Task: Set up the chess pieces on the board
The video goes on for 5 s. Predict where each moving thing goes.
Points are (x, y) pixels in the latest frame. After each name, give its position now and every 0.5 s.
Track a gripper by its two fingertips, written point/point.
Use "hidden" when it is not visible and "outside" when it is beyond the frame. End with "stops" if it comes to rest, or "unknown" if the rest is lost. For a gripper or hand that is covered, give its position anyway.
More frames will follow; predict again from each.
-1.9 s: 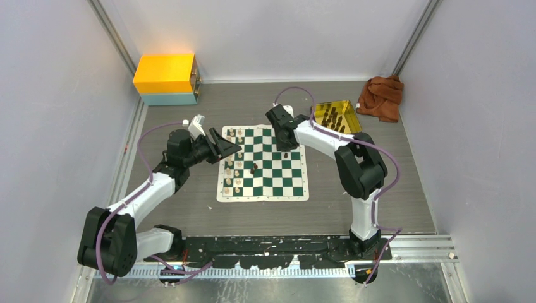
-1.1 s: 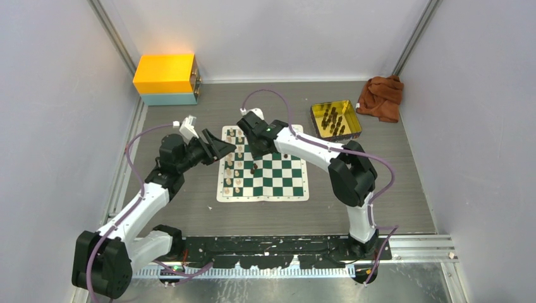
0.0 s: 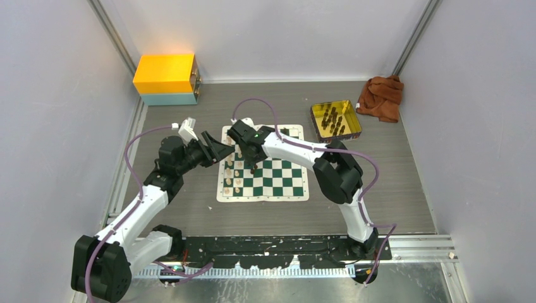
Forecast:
left gripper: (234, 150)/(226, 145) (234, 150)/(226, 145) (234, 150)/(226, 145) (234, 152)/(226, 147) (236, 156)/(229, 150) (245, 161)/(239, 154) (251, 165)/(247, 158) (252, 168)/(250, 160) (253, 170)/(252, 163) stops
right gripper: (252, 165)/(259, 163) (253, 166)/(258, 165) (253, 167)/(257, 166) (256, 165)/(260, 164) (263, 163)/(267, 162) (278, 164)/(282, 164) (284, 161)/(288, 161) stops

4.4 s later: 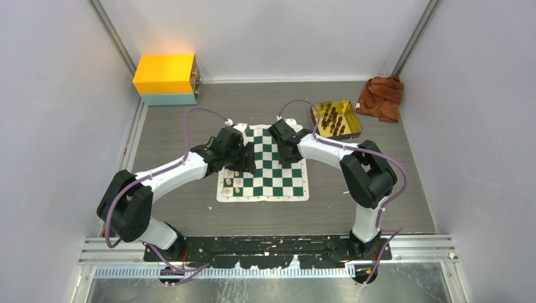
left gripper: (254, 172)/(253, 165) (253, 172)/(253, 166) (253, 173)/(254, 168) (253, 173)/(254, 168) (253, 173)/(254, 169) (253, 173)/(254, 169) (257, 173)/(259, 168) (271, 174)/(273, 170) (284, 179)/(286, 175) (286, 176)/(288, 172) (286, 174)/(287, 171)
right gripper: (284, 163)/(288, 162) (284, 163)/(288, 162) (284, 163)/(288, 162) (284, 163)/(288, 163) (283, 163)/(289, 163) (284, 161)/(290, 161) (291, 155)/(297, 156) (310, 147)/(316, 148) (332, 141)/(338, 142) stops

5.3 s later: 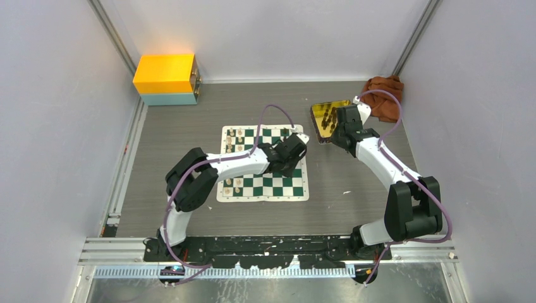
left gripper: (286, 174)/(287, 171) (286, 175)/(288, 170) (285, 174)/(288, 169) (282, 170)/(286, 163) (272, 162)/(277, 154) (265, 157)/(270, 149) (265, 158)/(269, 150) (265, 159)/(269, 151) (264, 159)/(268, 151) (262, 161)/(266, 153) (258, 166)/(262, 158)
right gripper: (332, 141)/(338, 143) (332, 141)/(338, 143) (332, 141)/(338, 143) (330, 136)/(335, 138) (320, 113)/(326, 115) (320, 112)/(326, 114) (320, 117)/(326, 118) (321, 121)/(327, 122) (322, 121)/(326, 122) (320, 115)/(324, 116) (304, 134)/(309, 136)

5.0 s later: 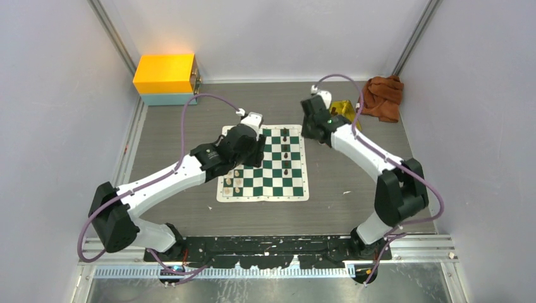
right gripper: (303, 136)/(307, 137) (287, 178)/(291, 177) (283, 185)/(287, 184) (284, 184)/(288, 183) (284, 183)/(288, 182) (284, 182)/(288, 181) (284, 182)/(289, 181) (283, 182)/(290, 181) (284, 169)/(291, 169) (293, 145)/(298, 146) (313, 119)/(319, 121)

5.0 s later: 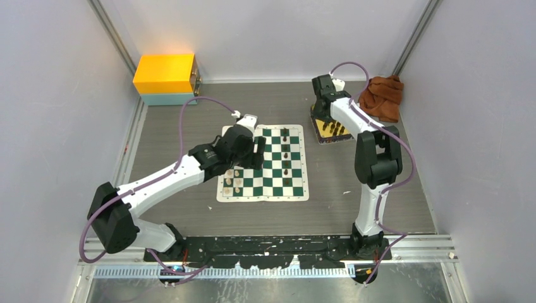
right gripper: (315, 117)/(321, 119) (318, 119)/(324, 120) (321, 121)/(327, 122) (322, 124)/(328, 125) (323, 126)/(327, 127) (323, 124)/(328, 125) (324, 117)/(328, 118) (309, 132)/(313, 134) (296, 161)/(301, 162) (286, 192)/(290, 191) (284, 195)/(288, 194)

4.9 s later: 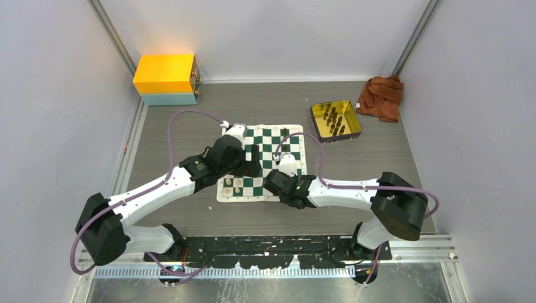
right gripper: (284, 195)/(288, 194) (284, 193)/(288, 192) (285, 192)/(289, 191) (285, 191)/(289, 190) (284, 190)/(290, 189) (281, 184)/(288, 184) (292, 141)/(299, 142) (312, 105)/(318, 107) (317, 100)/(324, 102) (316, 108)/(323, 110) (320, 113)/(326, 114)

